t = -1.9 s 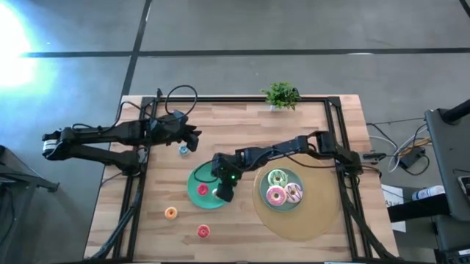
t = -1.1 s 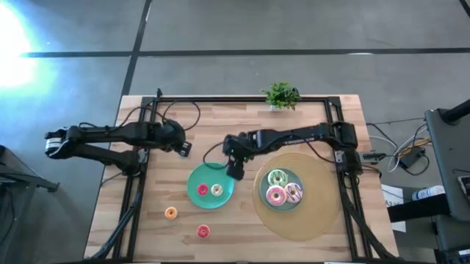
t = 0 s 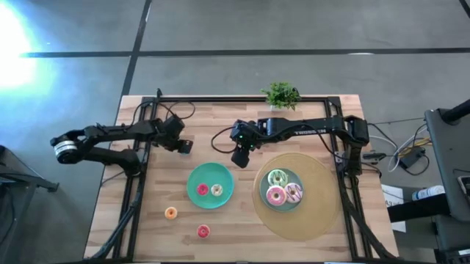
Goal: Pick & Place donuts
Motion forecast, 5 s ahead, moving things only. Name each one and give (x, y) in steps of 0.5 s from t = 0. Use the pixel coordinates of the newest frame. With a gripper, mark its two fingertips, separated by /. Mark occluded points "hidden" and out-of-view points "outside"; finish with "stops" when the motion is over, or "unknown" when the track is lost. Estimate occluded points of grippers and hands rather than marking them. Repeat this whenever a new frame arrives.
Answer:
robot's left gripper: (182, 147)/(187, 149) (184, 148)/(185, 148) (200, 158)/(200, 158) (199, 179)/(200, 180) (193, 171)/(196, 174) (197, 172)/(200, 175) (197, 173)/(200, 176) (188, 186)/(190, 189) (166, 213)/(169, 216) (169, 220)/(172, 224) (172, 212)/(176, 216)
robot's right gripper: (235, 151)/(239, 145) (235, 151)/(239, 145) (237, 152)/(240, 146) (237, 153)/(240, 147) (237, 156)/(239, 150) (221, 171)/(222, 168) (210, 174)/(211, 174) (216, 174)/(216, 174) (219, 173)/(219, 173) (222, 171)/(222, 171) (227, 173)/(227, 172)

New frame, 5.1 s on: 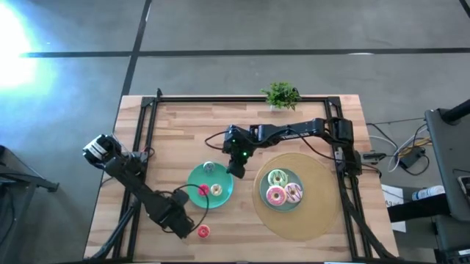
small orange donut: hidden hidden hidden (195, 197) (208, 180) (220, 173) (228, 170) (231, 166) (236, 165) (233, 172) (222, 177)
robot's left gripper: (173, 213)/(177, 217) (174, 214)/(179, 219) (174, 214)/(177, 217) (180, 209)/(180, 210) (209, 181)/(209, 181) (220, 176)/(220, 176) (229, 170)/(229, 170) (231, 165)/(231, 165) (230, 164)/(230, 165) (212, 149)/(214, 151) (199, 164)/(202, 166)
robot's right gripper: (227, 173)/(227, 171) (227, 173)/(228, 171) (228, 174)/(229, 171) (227, 172)/(227, 169) (227, 167)/(225, 162) (230, 169)/(225, 159) (233, 170)/(227, 161) (234, 170)/(228, 162) (232, 166)/(231, 165) (236, 171)/(236, 170) (223, 178)/(223, 178)

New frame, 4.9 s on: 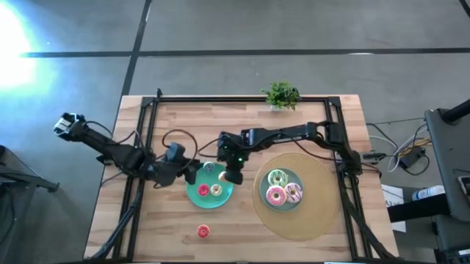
small red donut: (203, 231) (203, 231) (203, 231) (203, 231) (203, 231) hidden hidden hidden hidden (201, 177) (201, 176)
robot's left gripper: (200, 161)/(203, 163) (197, 167)/(200, 169) (192, 175)/(195, 178) (194, 216)/(196, 219) (197, 229)/(200, 232) (203, 229)/(206, 232) (203, 230)/(206, 233) (201, 209)/(201, 209) (202, 173)/(203, 173) (197, 174)/(202, 176) (204, 155)/(208, 158)
robot's right gripper: (226, 178)/(226, 178) (222, 181)/(222, 179) (224, 167)/(225, 163) (238, 153)/(239, 149) (250, 149)/(252, 145) (258, 152)/(260, 148) (257, 151)/(258, 148) (254, 149)/(256, 146) stops

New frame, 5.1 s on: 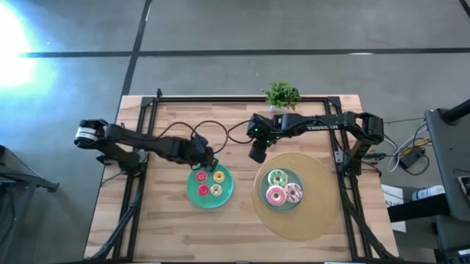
small blue donut: (209, 167) hidden hidden hidden hidden hidden (209, 179) stops
small orange donut: (219, 177) (219, 177) (219, 181) (219, 186) stops
small red donut: (201, 176) (201, 176) (201, 181) (201, 186) stops
small pink donut: (203, 190) (203, 190) (203, 195) (203, 200) stops
small white donut: (217, 190) (217, 190) (217, 195) (217, 199) stops
teal plate: (210, 185) (210, 185) (210, 190) (210, 195) stops
robot's left gripper: (204, 155)/(209, 158) (204, 158)/(209, 161) (206, 164)/(211, 167) (207, 168)/(211, 172) (208, 169)/(212, 173) (214, 170)/(216, 174) (217, 154)/(218, 158) (211, 146)/(212, 150) (204, 152)/(203, 156) (201, 157)/(201, 160) (199, 157)/(198, 160)
robot's right gripper: (253, 148)/(254, 144) (253, 148)/(254, 144) (253, 148)/(255, 144) (253, 148)/(255, 144) (250, 156)/(251, 153) (249, 151)/(250, 147) (280, 139)/(281, 136) (298, 140)/(299, 138) (292, 152)/(291, 150) (290, 160)/(290, 158) (292, 159)/(292, 157)

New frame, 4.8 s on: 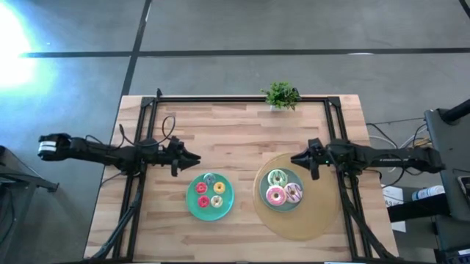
robot's left gripper: (200, 157)/(200, 161) (195, 153)/(194, 156) (187, 148)/(184, 152) (171, 142)/(166, 146) (172, 144)/(167, 147) (179, 172)/(176, 178) (185, 156)/(184, 163) (186, 152)/(185, 159) stops

